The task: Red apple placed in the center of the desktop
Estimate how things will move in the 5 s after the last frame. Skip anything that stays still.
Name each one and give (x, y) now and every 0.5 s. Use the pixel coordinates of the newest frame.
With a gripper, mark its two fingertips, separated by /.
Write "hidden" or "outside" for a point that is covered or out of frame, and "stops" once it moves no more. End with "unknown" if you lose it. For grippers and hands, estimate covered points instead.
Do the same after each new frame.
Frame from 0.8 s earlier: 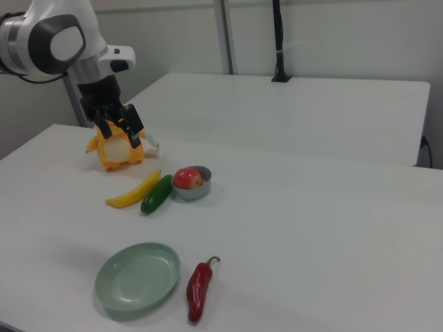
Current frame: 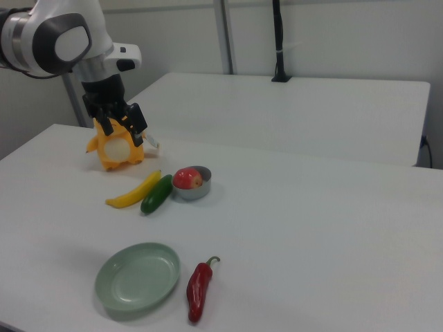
red apple: (188, 181) (188, 181) (188, 181) (188, 181) (188, 181) (188, 180) (189, 179) (191, 177) (179, 172) (163, 166) (162, 186)
gripper: (139, 144)/(112, 135) (159, 138)/(133, 128) (180, 145)/(155, 136) (186, 161)/(161, 153) (192, 171)/(168, 165) (196, 177)/(172, 171) (200, 181)/(179, 177) (200, 180)/(182, 178) (213, 144)/(193, 139) (177, 159)/(154, 157) (176, 191)/(152, 189)

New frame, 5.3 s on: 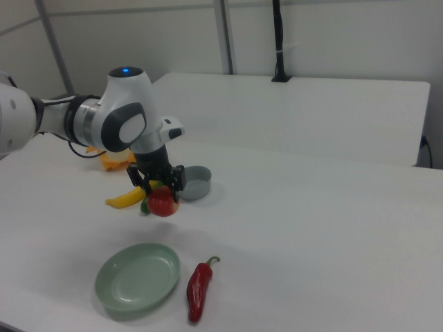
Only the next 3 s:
red apple: (163, 201) (162, 212) (160, 222) stops
gripper: (177, 199)/(153, 197) (174, 215)/(150, 214) (178, 214)/(147, 212) (181, 193)/(150, 191) (173, 155)/(148, 145) (144, 146)/(119, 137) (139, 149)/(111, 142)

